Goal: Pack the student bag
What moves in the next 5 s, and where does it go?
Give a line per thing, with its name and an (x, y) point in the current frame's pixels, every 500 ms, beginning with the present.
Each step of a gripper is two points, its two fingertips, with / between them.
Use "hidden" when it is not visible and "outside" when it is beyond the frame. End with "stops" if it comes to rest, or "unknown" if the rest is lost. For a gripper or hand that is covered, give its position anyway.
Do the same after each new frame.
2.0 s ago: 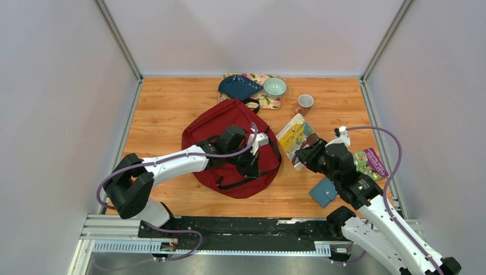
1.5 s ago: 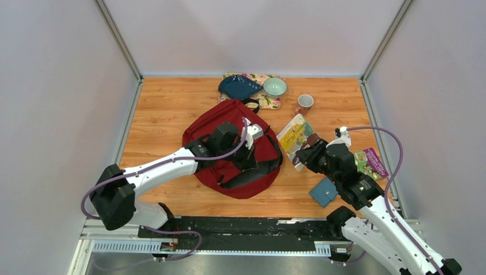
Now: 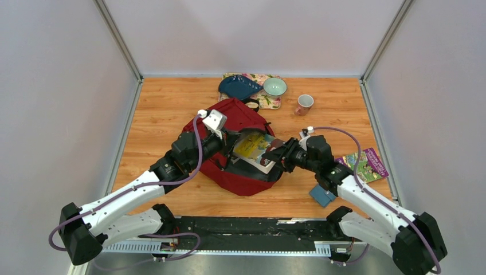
yellow book: (256, 150) (238, 150) (230, 145) (230, 145) hidden hidden (229, 143) hidden hidden hidden hidden
robot's left gripper: (241, 133)/(241, 133) (242, 134)/(242, 134) (241, 134)/(241, 134) (241, 136)/(241, 136) (240, 137)/(240, 137) (240, 137)/(240, 137) (238, 137)/(238, 137) (248, 144)/(257, 155) (292, 133)/(298, 144) (323, 143)/(327, 152) (324, 149)/(330, 157)
robot's right gripper: (263, 156)/(264, 158) (242, 154)/(243, 156) (227, 143)/(229, 146) (233, 138)/(242, 150) (245, 149)/(255, 158) (232, 144)/(234, 146) (257, 149)/(270, 156) (325, 148)/(339, 166) (354, 161)/(365, 183) (363, 170)/(371, 193) (355, 169)/(364, 190)

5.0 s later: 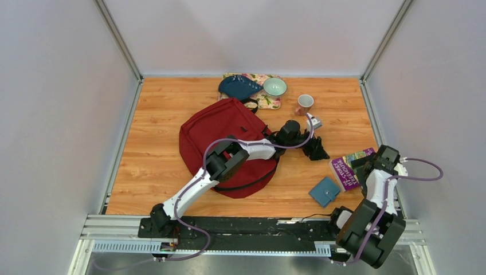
purple and green book: (357, 169) (355, 161) (352, 157) (340, 155) (330, 157) (328, 157) (327, 156) (324, 154) (326, 152) (326, 148) (309, 133)
robot's left gripper: (324, 149)/(330, 158) (330, 148)/(337, 157) (331, 153)/(333, 155) (323, 152)/(323, 152) (298, 150)/(308, 157) (314, 136)/(323, 145) (312, 149)/(320, 155) (313, 147)/(319, 151) (316, 149)/(316, 149) (314, 145)/(314, 145) (296, 132)/(296, 132)
robot's right gripper: (354, 168)/(363, 190) (342, 160)/(352, 178) (333, 157)/(346, 172) (325, 156)/(338, 170) (326, 155)/(339, 170) (328, 155)/(340, 171) (326, 153)/(337, 169) (327, 149)/(336, 165) (326, 148)/(336, 163) (329, 144)/(338, 160) (326, 133)/(333, 147)

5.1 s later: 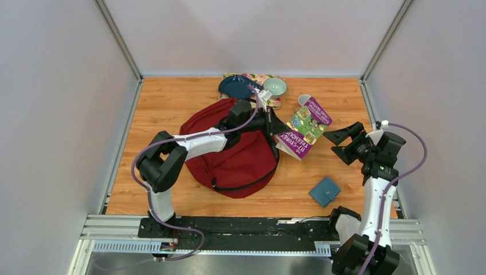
purple and green book: (305, 128) (301, 132) (297, 134) (293, 135) (284, 139) (270, 146) (256, 148) (231, 132) (229, 123) (228, 125) (231, 127)
robot's left gripper: (291, 129)/(291, 129) (284, 131)/(284, 131) (279, 135)/(280, 135) (270, 131)/(276, 135) (271, 127)/(274, 131) (271, 129)/(269, 132) (252, 136)/(253, 137) (220, 125)/(222, 125) (216, 118)/(217, 117) (215, 120)/(216, 119) (220, 122)/(220, 121)
robot's right gripper: (325, 133)/(332, 146) (301, 134)/(308, 144) (296, 133)/(297, 135) (295, 134)/(295, 135) (283, 139)/(283, 139) (275, 147)/(274, 145) (275, 136)/(283, 136) (267, 151)/(274, 155) (253, 145)/(256, 150) (250, 141)/(251, 145) (243, 138)/(244, 142)

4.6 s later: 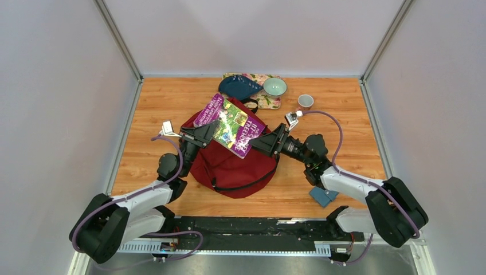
purple and green book: (229, 126) (232, 128) (253, 127) (275, 126) (293, 133) (297, 137) (298, 139) (299, 141) (299, 147) (299, 149) (300, 151)
robot's left gripper: (217, 121)/(217, 120) (220, 122)/(219, 121) (225, 122)/(226, 119) (226, 126)/(237, 127) (199, 139)/(216, 142) (179, 154)/(198, 153) (177, 160)/(195, 158) (181, 166)/(198, 164) (198, 168)/(215, 170) (231, 162)/(245, 171) (248, 170)/(259, 184)
robot's right gripper: (249, 140)/(250, 144) (242, 140)/(242, 142) (244, 140)/(244, 141) (272, 139)/(274, 140) (294, 149)/(297, 150) (296, 149)/(299, 150) (297, 152)/(301, 153) (300, 156)/(304, 157) (300, 163)/(304, 163) stops

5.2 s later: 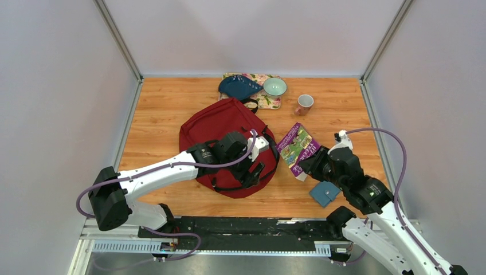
purple and green book: (300, 151) (304, 150) (304, 156) (306, 153) (307, 153) (306, 154) (306, 155) (306, 156) (304, 156) (274, 159) (268, 163)
robot's left gripper: (248, 170)/(258, 183) (245, 166)/(256, 179) (247, 165)/(259, 178) (253, 174)/(263, 188) (253, 176)/(258, 185) (254, 178)/(257, 184) (255, 177)/(255, 177) (251, 165)/(251, 165) (240, 135)/(240, 135) stops
robot's right gripper: (300, 163)/(304, 165) (304, 164)/(307, 165) (304, 168)/(308, 170) (306, 165)/(310, 167) (307, 165)/(311, 167) (305, 166)/(309, 168) (305, 167)/(308, 169) (307, 168)/(310, 170) (305, 169)/(309, 170) (280, 171)/(282, 173) (277, 177)/(279, 180)

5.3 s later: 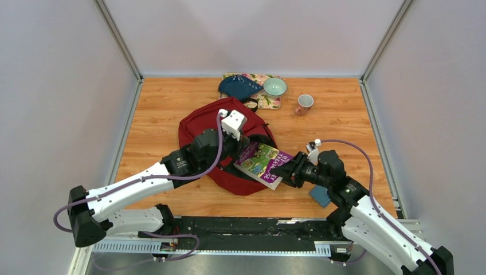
purple and green book: (264, 165) (252, 152) hidden (234, 144) hidden hidden hidden hidden hidden hidden hidden
robot's left gripper: (249, 139)/(249, 139) (253, 143)/(253, 143) (253, 143)/(253, 143) (249, 144)/(249, 144) (249, 144)/(249, 144) (249, 144)/(249, 144) (249, 144)/(249, 144) (247, 146)/(247, 146) (254, 153)/(254, 153) (245, 165)/(257, 173) (210, 171)/(226, 173)
robot's right gripper: (270, 172)/(272, 175) (256, 154)/(257, 157) (239, 147)/(241, 150) (235, 143)/(242, 154) (242, 148)/(251, 157) (240, 149)/(242, 151) (231, 143)/(232, 144) (244, 148)/(253, 154) (283, 159)/(294, 166) (292, 166)/(307, 174) (276, 163)/(291, 171)

